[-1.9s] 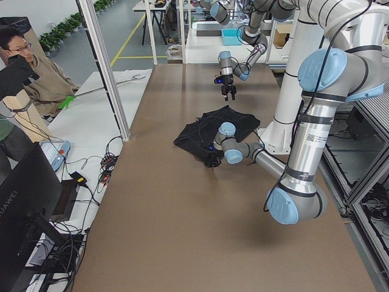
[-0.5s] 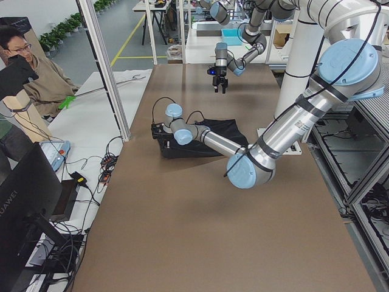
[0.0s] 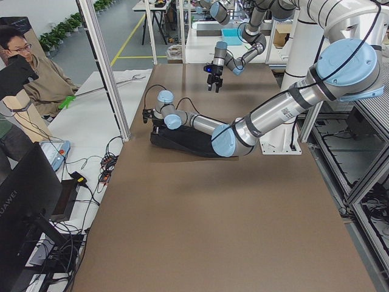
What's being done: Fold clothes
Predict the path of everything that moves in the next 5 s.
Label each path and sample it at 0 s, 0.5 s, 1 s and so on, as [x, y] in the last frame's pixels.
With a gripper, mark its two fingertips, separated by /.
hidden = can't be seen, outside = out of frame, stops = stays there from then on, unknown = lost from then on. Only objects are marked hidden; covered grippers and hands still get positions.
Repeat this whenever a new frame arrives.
black T-shirt: [193, 140] [193, 140] [192, 140] [192, 140] [192, 140] [192, 140] [192, 140] [196, 137] [201, 135] stops
left gripper: [154, 133]/[157, 134] [155, 135]/[158, 135] [155, 137]/[159, 136] [155, 140]/[160, 137] [156, 143]/[161, 141] [158, 145]/[163, 142] [159, 147]/[164, 143] [159, 148]/[165, 144] [159, 148]/[165, 144] [160, 149]/[165, 145] [160, 150]/[166, 147]
right gripper: [209, 91]/[217, 92] [214, 99]/[220, 102] [218, 108]/[223, 111] [223, 117]/[227, 120] [229, 124]/[233, 125] [230, 125]/[233, 126] [231, 126]/[233, 127] [234, 119]/[235, 119] [238, 116]/[240, 116] [236, 117]/[238, 118] [233, 119]/[236, 120]

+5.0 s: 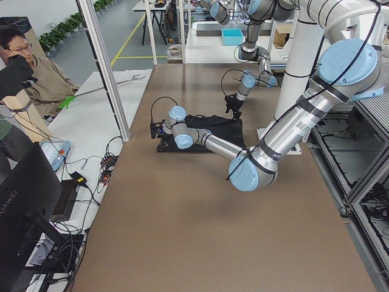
right gripper: [233, 119]/[236, 120] [230, 119]/[234, 120] [227, 119]/[231, 120] [224, 119]/[227, 120] [221, 119]/[224, 120] [218, 118]/[221, 119] [214, 116]/[217, 117] [207, 113]/[211, 113] [202, 113]/[205, 114] [197, 114]/[200, 115] [191, 113]/[193, 114]

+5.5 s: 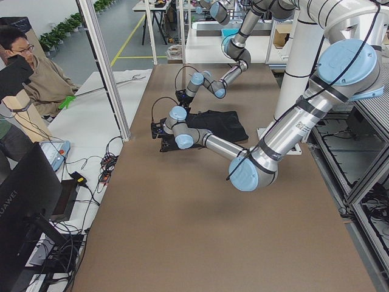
left gripper: [161, 151]/[167, 147] [164, 149]/[169, 145] [166, 147]/[171, 143] [169, 144]/[174, 141] [172, 142]/[177, 139] [174, 141]/[180, 137] [177, 139]/[182, 135] [179, 138]/[185, 134] [180, 138]/[185, 134] [180, 138]/[185, 134] [190, 140]/[195, 136]
right gripper: [184, 112]/[187, 113] [186, 109]/[189, 110] [188, 106]/[191, 107] [193, 103]/[195, 104] [210, 103]/[212, 104] [217, 107]/[220, 107] [225, 110]/[227, 111] [231, 114]/[233, 114] stops

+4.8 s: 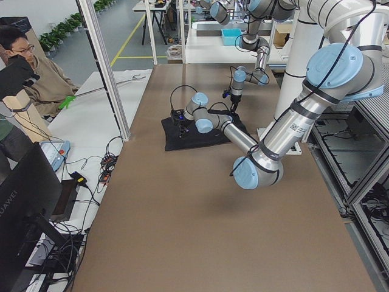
black T-shirt: [205, 130] [207, 131] [208, 131] [209, 132] [209, 132] [209, 132] [207, 131] [205, 131] [200, 130] [194, 130] [191, 130]
left gripper: [180, 137]/[185, 134] [201, 142]/[207, 140] [222, 147]/[228, 145] [243, 152]/[249, 151] [247, 150]/[252, 149] [249, 146]/[252, 147] [245, 139]/[248, 139] [235, 127]/[238, 128] [215, 118]/[218, 119] [188, 125]/[191, 125] [170, 131]/[174, 131]
right gripper: [231, 113]/[233, 113] [235, 113]/[237, 114] [238, 114]/[240, 114] [242, 115]/[244, 115] [242, 114]/[245, 114] [242, 114]/[245, 114] [239, 109]/[241, 109] [232, 101]/[235, 101] [214, 93]/[217, 94] [192, 97]/[194, 98] [180, 100]/[183, 100]

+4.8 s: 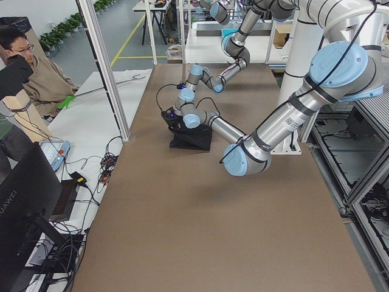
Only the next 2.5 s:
left gripper: [174, 129]/[177, 130] [166, 133]/[170, 133] [157, 137]/[163, 136] [148, 170]/[153, 170] [138, 222]/[142, 224] [132, 249]/[136, 252]
right gripper: [181, 100]/[184, 101] [178, 99]/[182, 100] [176, 98]/[179, 99] [178, 84]/[182, 85] [183, 63]/[187, 62] [185, 51]/[190, 50]

